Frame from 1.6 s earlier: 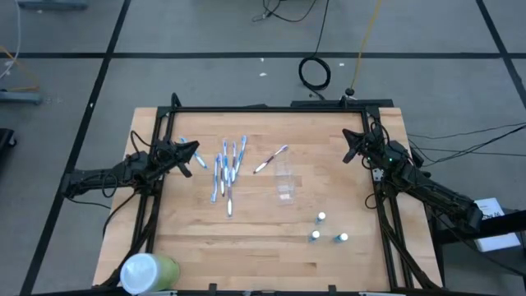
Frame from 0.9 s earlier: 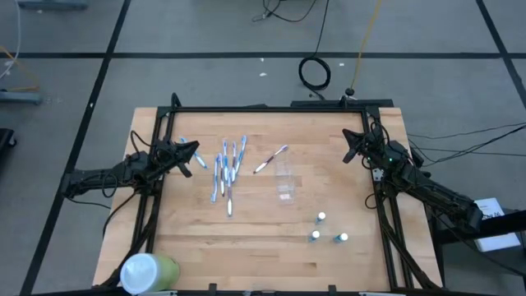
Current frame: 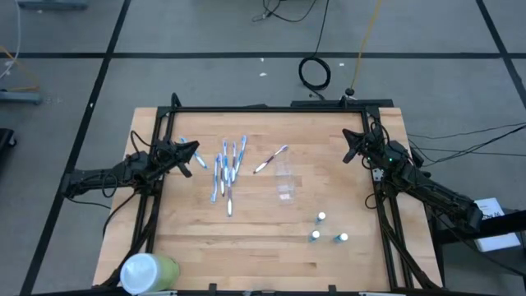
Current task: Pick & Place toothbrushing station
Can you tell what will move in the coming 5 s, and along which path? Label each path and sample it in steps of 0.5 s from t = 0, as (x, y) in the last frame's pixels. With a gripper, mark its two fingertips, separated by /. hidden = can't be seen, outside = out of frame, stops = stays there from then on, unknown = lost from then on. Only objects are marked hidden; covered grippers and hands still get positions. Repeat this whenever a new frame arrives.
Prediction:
robot's right gripper: (342, 134)/(342, 134) (342, 133)/(342, 133) (330, 152)/(330, 152) (336, 150)/(336, 150) (350, 185)/(341, 174) (342, 214)/(343, 204) (344, 234)/(347, 224) (344, 237)/(346, 226) (344, 235)/(346, 224) (346, 240)/(348, 228) (344, 240)/(346, 227)

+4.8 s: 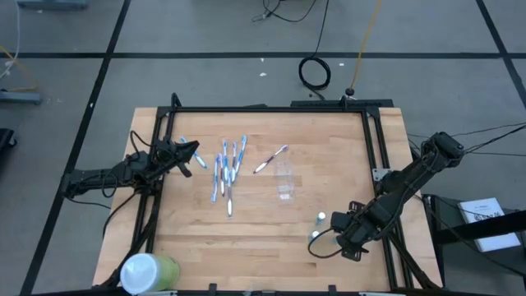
teal toothpaste tube with white cap: (340, 238) (340, 238) hidden hidden hidden hidden (301, 179) (291, 155) (288, 160) (285, 165) (284, 169)
robot's right gripper: (345, 242)/(348, 229) (342, 242)/(344, 229) (343, 244)/(344, 231) (342, 240)/(343, 231) (344, 236)/(345, 231) (336, 226)/(336, 221) (302, 172)/(303, 167) (290, 153)/(290, 148) (288, 160)/(288, 155) (287, 165)/(287, 160) (286, 171)/(286, 166)

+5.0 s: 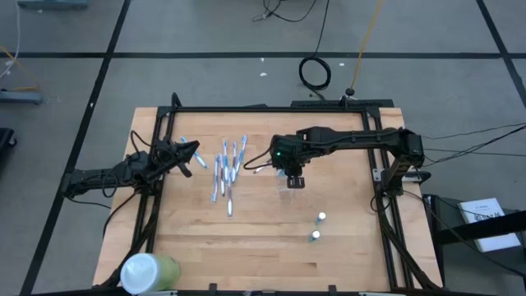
teal toothpaste tube with white cap: (284, 169) (288, 175) (288, 177) stops
robot's right gripper: (286, 171)/(286, 166) (291, 178)/(290, 173) (289, 178)/(289, 174) (291, 181)/(291, 176) (292, 183)/(291, 175) (293, 184)/(292, 174) (316, 215)/(315, 203) (326, 219)/(325, 207) (322, 222)/(319, 211) stops

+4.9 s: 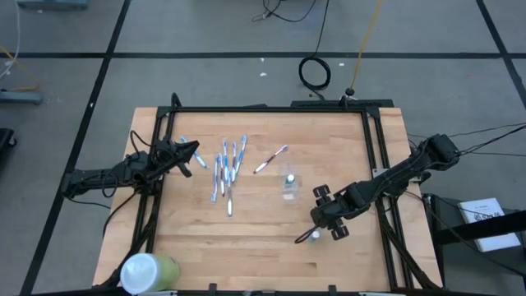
teal toothpaste tube with white cap: hidden hidden hidden (301, 188) (289, 171) (284, 162) (284, 166) hidden hidden hidden hidden
robot's right gripper: (322, 222)/(318, 213) (320, 221)/(318, 215) (316, 211)/(314, 206) (300, 190)/(300, 184) (289, 172)/(289, 166) (286, 165)/(285, 160) (286, 170)/(285, 165) (282, 174)/(282, 169) stops

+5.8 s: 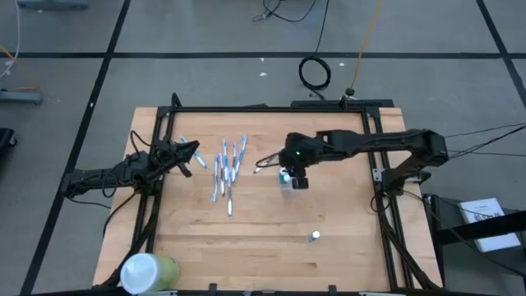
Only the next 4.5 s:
teal toothpaste tube with white cap: (314, 236) (314, 236) hidden hidden hidden hidden hidden hidden (299, 190) (289, 170)
robot's right gripper: (282, 171)/(282, 164) (294, 204)/(291, 195) (308, 238)/(302, 223) (320, 244)/(313, 229) (318, 245)/(310, 233) (314, 241)/(308, 232) (313, 239)/(310, 233) (308, 231)/(306, 226) (298, 187)/(297, 181) (295, 170)/(294, 164)

